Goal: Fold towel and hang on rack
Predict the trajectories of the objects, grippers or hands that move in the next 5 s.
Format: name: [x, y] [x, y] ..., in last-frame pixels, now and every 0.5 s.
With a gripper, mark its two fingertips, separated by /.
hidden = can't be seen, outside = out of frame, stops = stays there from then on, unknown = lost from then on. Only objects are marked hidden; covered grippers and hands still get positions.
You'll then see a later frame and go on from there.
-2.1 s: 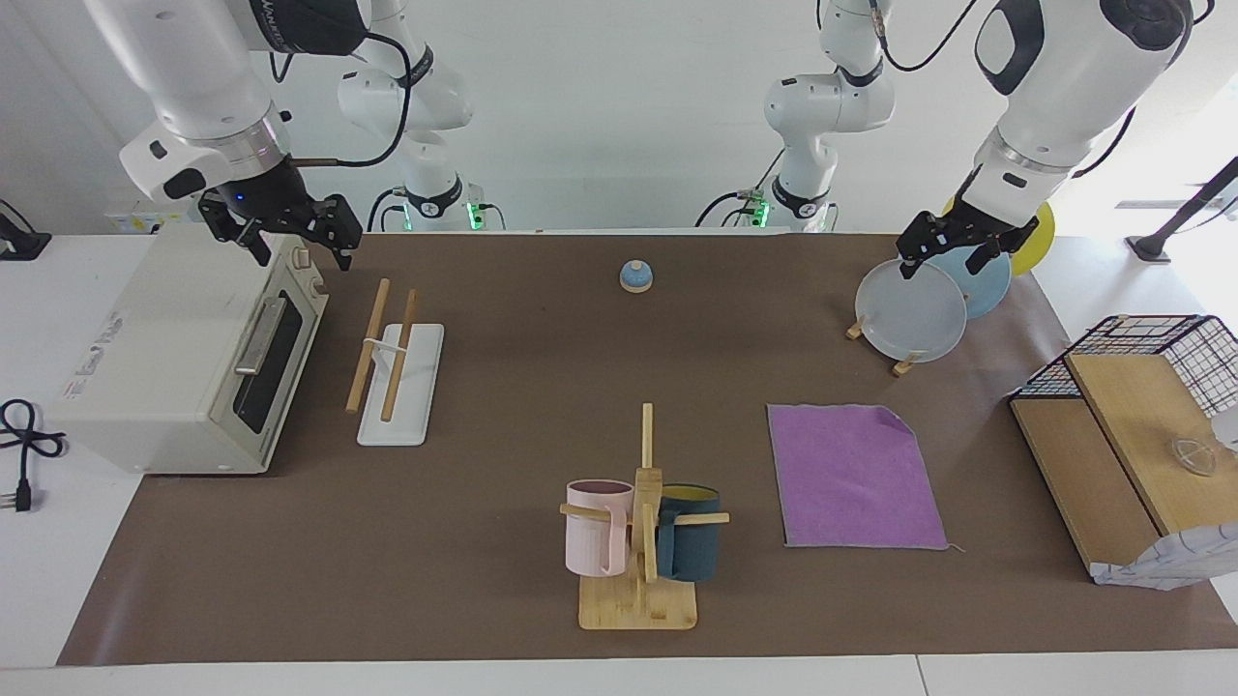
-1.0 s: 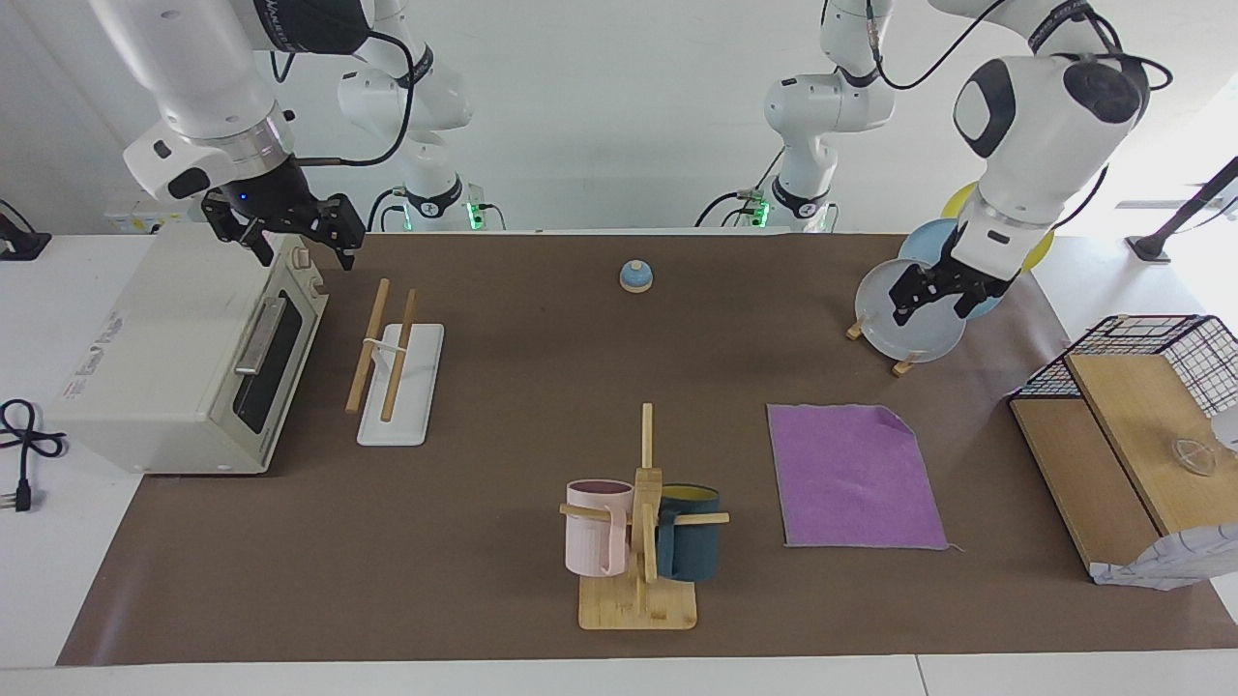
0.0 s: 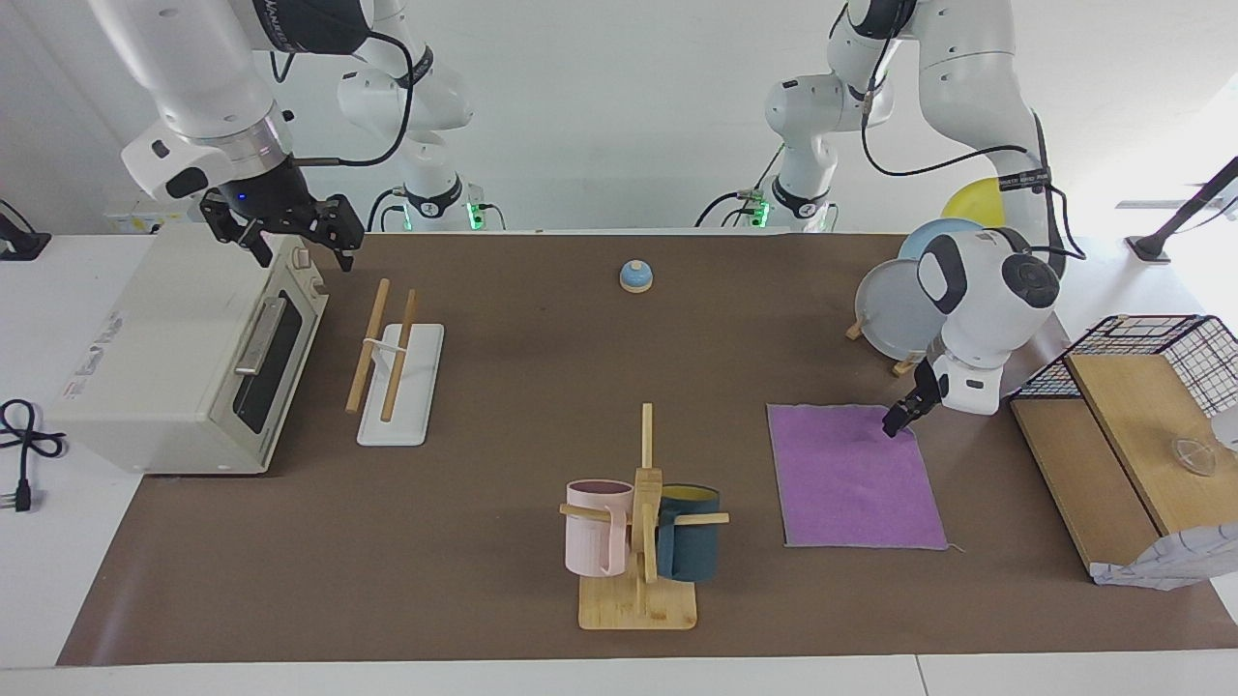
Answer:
purple and grey towel: [855, 476] [855, 476] [855, 476] [855, 476] [857, 472] [802, 462] [792, 457] stops
robot's left gripper: [891, 433]/[922, 411] [891, 430]/[913, 413] [895, 420]/[900, 416] [898, 416]/[899, 415] [893, 404]/[894, 404] [778, 390]/[779, 390] [742, 400]/[755, 401] [755, 405]/[806, 402] [781, 414]/[823, 407] [779, 419]/[815, 410] [775, 423]/[808, 413]

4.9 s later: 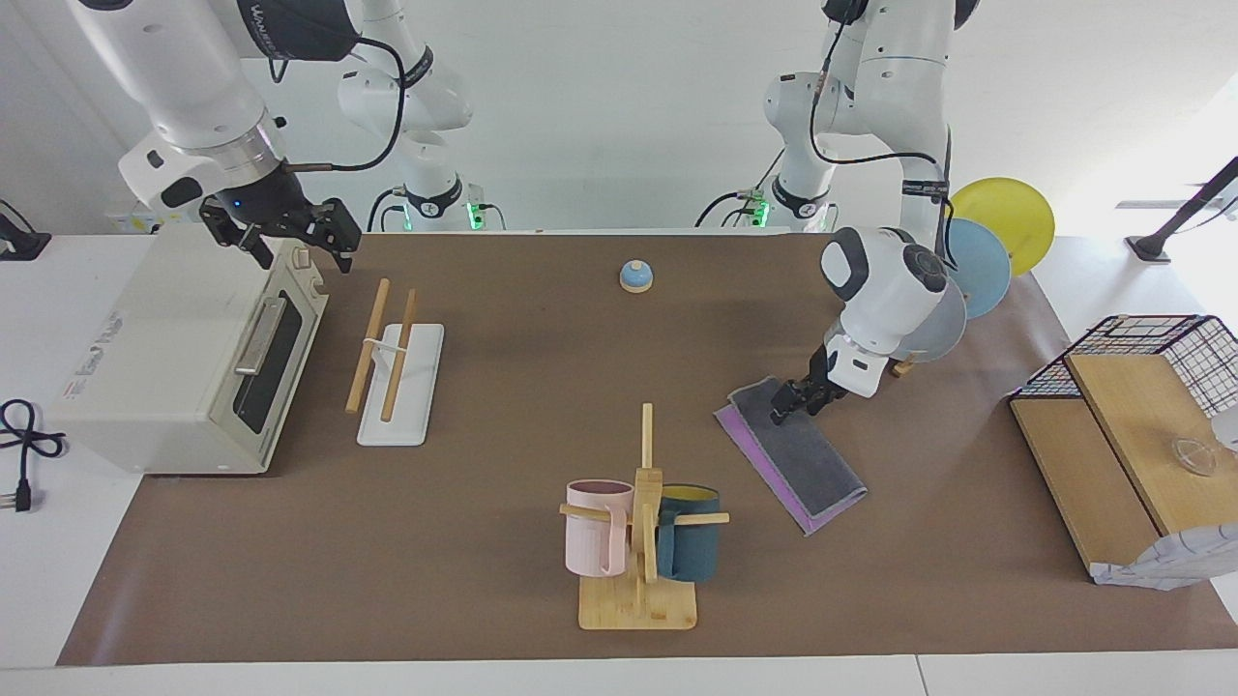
purple and grey towel: [791, 456] [791, 456] [791, 454] [792, 452] [784, 433] [747, 389] [709, 357] [676, 349] [661, 346] stops
robot's left gripper: [777, 423]/[810, 413] [777, 424]/[802, 417] [786, 422]/[787, 422] [785, 421]/[787, 421] [794, 407]/[795, 407] [762, 381]/[763, 379] [732, 340]/[731, 338] [696, 334]/[695, 332] [678, 330]/[676, 328] stops
robot's right gripper: [273, 264]/[345, 267] [338, 277]/[401, 273] [389, 271]/[443, 270] [432, 262]/[470, 269] [487, 259]/[508, 278] [550, 258]/[559, 282] [596, 276]/[598, 308] [628, 302]/[630, 333] [647, 310]/[649, 340] [651, 321]/[653, 352] [656, 341]/[660, 353]

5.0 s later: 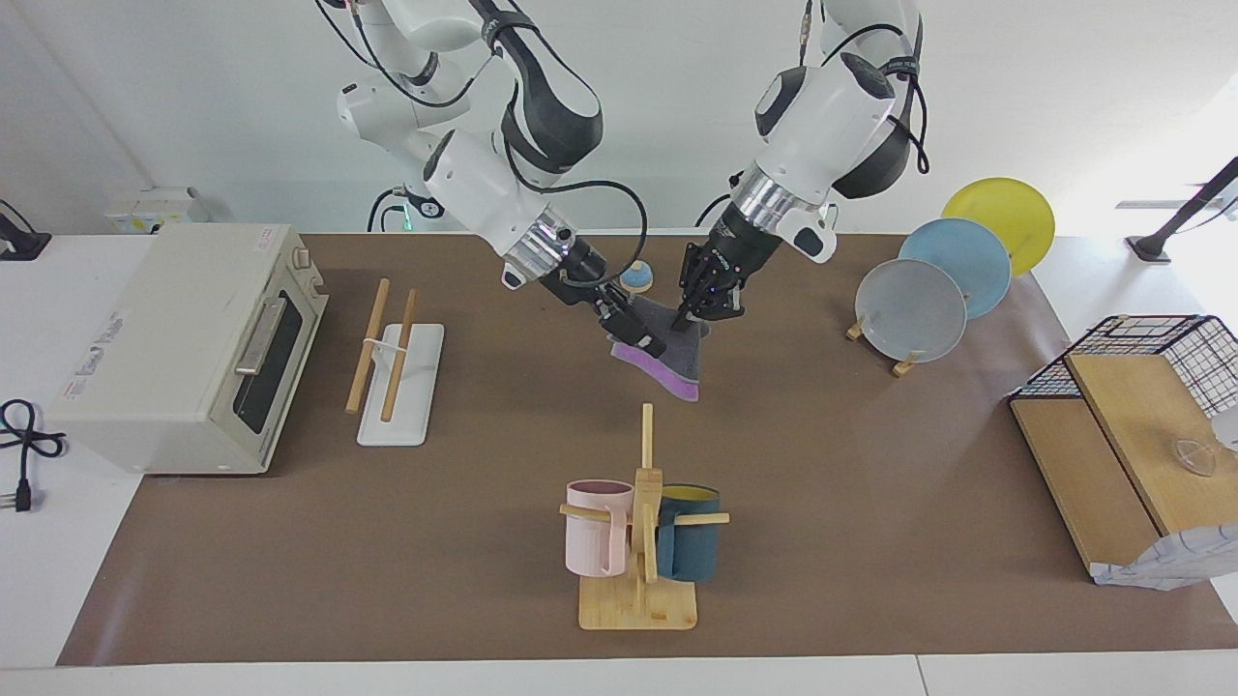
purple and grey towel: [660, 346] [657, 348] [623, 349] [503, 347] [421, 344] [383, 337] [360, 335] [366, 339] [367, 341] [392, 339] [397, 338]
robot's left gripper: [679, 329]/[678, 327] [679, 330]/[678, 328] [699, 347]/[686, 317] [805, 367]/[803, 330] [889, 372]/[907, 344] [918, 323]/[968, 308] [922, 273]/[983, 267] [914, 263]/[975, 258] stops
robot's right gripper: [656, 340]/[661, 353] [658, 347]/[659, 348] [647, 337]/[647, 337] [520, 315]/[521, 315] [408, 321]/[409, 321] [350, 322]/[352, 322] [313, 328]/[314, 328] [324, 330]/[325, 329] [306, 330]/[346, 325] [278, 319]/[340, 311] [275, 285]/[343, 275]

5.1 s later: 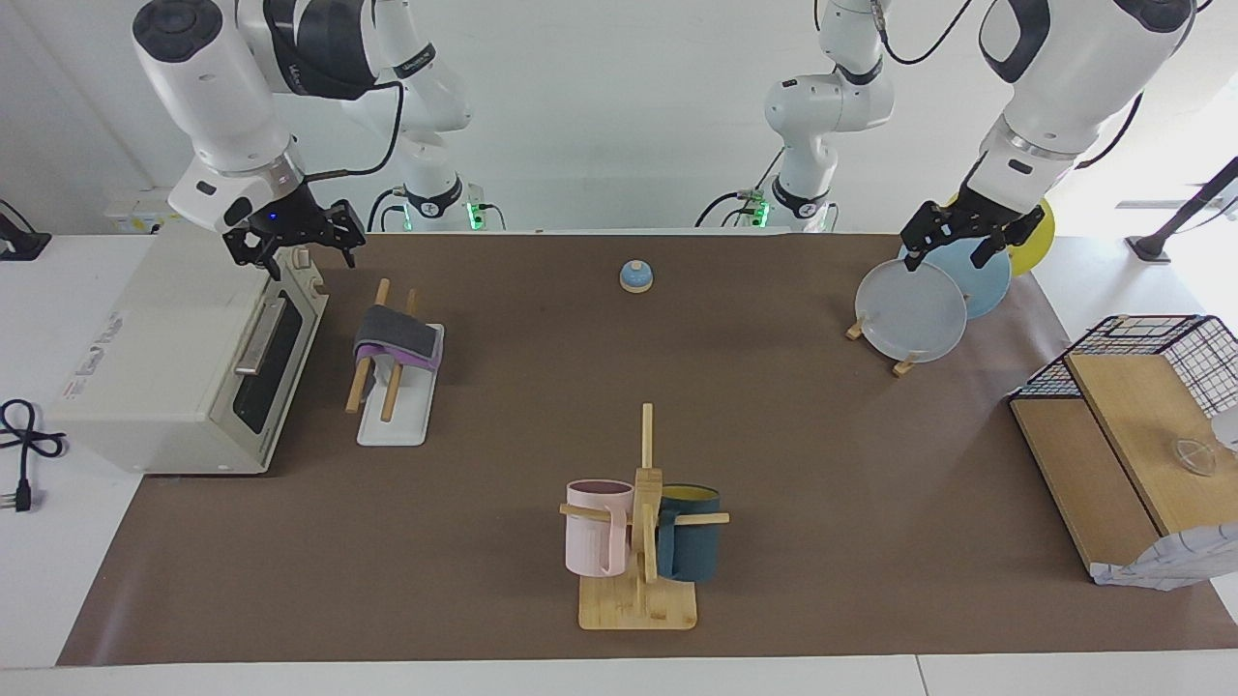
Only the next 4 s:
robot's right gripper: [279, 276]/[348, 264] [275, 263]/[346, 252] [273, 266]/[344, 257] [267, 248]/[340, 245] stops

